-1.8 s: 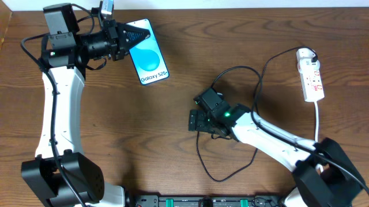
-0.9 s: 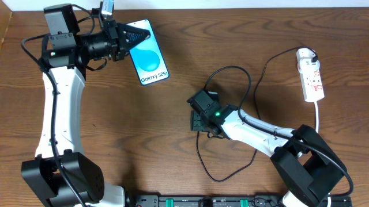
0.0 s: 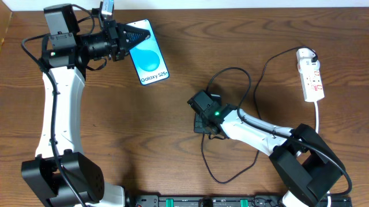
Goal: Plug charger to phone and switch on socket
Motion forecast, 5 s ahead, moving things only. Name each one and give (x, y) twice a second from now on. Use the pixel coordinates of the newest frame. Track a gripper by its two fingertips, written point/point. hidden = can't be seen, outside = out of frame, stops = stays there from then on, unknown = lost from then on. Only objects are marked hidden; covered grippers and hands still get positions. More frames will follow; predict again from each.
Galaxy phone with blue screen: (148, 52) (148, 52) (148, 53) (148, 53) (148, 52) (142, 49) (127, 41) (118, 35) (124, 35) (134, 37) (140, 39)
black charger cable: (259, 117) (266, 122) (266, 122) (266, 122) (264, 121) (256, 120) (242, 125) (228, 124) (223, 118) (222, 116) (222, 114)
robot's left gripper: (126, 12)/(127, 12) (126, 12)/(127, 12) (126, 12)/(127, 12) (126, 12)/(127, 12) (126, 12)/(127, 12) (125, 8)/(125, 9) (98, 2)/(98, 2) outside outside outside outside
robot's right gripper: (205, 126)/(205, 126) (214, 139)/(224, 141) (210, 138)/(222, 141) (213, 137)/(216, 137) (212, 135)/(212, 135) (167, 135)/(167, 135) (155, 124)/(155, 124) (151, 110)/(151, 110) (152, 104)/(152, 104) (154, 90)/(154, 90) (154, 89)/(154, 89)

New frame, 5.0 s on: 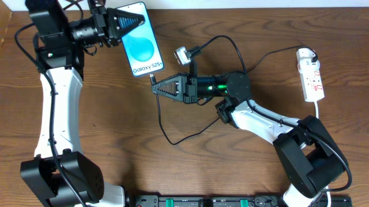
robot's right gripper: (154, 89)/(154, 89) (154, 91)/(154, 91) (153, 93)/(153, 93) (154, 95)/(154, 95) (156, 92)/(156, 92) (156, 91)/(156, 91) (156, 90)/(156, 90) (156, 88)/(156, 88) (155, 88)/(155, 88) (151, 95)/(151, 95) (151, 97)/(151, 97)

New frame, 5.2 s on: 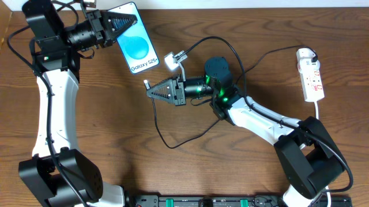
Galaxy phone with blue screen: (134, 37) (133, 38) (133, 39) (133, 40) (133, 40) (135, 41) (135, 41) (135, 42) (135, 43) (128, 43) (138, 51)
robot's left gripper: outside outside outside outside outside outside outside outside (114, 1)/(114, 1) (107, 1)/(108, 1) (121, 9)/(121, 9)
robot's right gripper: (148, 93)/(148, 93) (149, 91)/(149, 91) (149, 88)/(149, 88) (149, 87)/(149, 87) (149, 86)/(149, 86) (149, 87)/(149, 87) (148, 85)/(148, 85) (148, 83)/(151, 74) (166, 66)/(171, 62) (188, 82)/(205, 91) (229, 90)/(255, 100)

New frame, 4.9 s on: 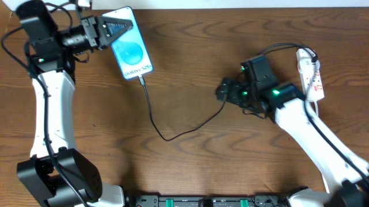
Galaxy phone with blue screen: (127, 43) (167, 69) (194, 88) (197, 97) (198, 100) (198, 102) (199, 104) (203, 104) stops
black charger cable: (219, 111) (224, 107) (224, 106) (225, 106) (225, 105) (226, 105) stops
robot's left gripper: (111, 2)/(112, 2) (156, 31)/(157, 31) (184, 55)/(185, 56) (193, 66)/(193, 66) (194, 67)/(195, 67) (189, 70)/(190, 70) (186, 70)/(189, 70) (185, 70)/(190, 70) (182, 73)/(188, 73) (174, 68)/(184, 68) (171, 63)/(181, 63)
robot's right gripper: (218, 91)/(243, 100) (240, 89)/(268, 99) (241, 92)/(270, 103) stops

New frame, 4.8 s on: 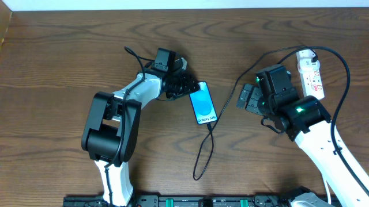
robot's left gripper: (172, 66)/(182, 65) (169, 61)/(180, 60) (150, 56)/(171, 52) (101, 47)/(128, 41) (68, 53)/(100, 44) (63, 53)/(96, 44) stops
robot's right gripper: (242, 95)/(271, 105) (242, 95)/(271, 105) (242, 95)/(271, 105) (242, 95)/(271, 105) (242, 95)/(271, 105) (240, 94)/(269, 101) (277, 76)/(302, 85) (319, 55)/(341, 67) (315, 67)/(335, 78) (310, 68)/(330, 75) (303, 65)/(323, 69)

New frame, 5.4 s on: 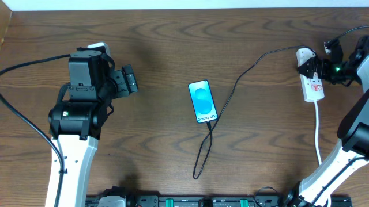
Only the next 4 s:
robot's right gripper: (299, 69)/(318, 73) (299, 69)/(319, 72) (299, 68)/(318, 72) (299, 69)/(317, 72) (298, 70)/(317, 74) (296, 69)/(315, 73) (295, 69)/(315, 73) (308, 70)/(330, 79) (335, 56)/(368, 63)

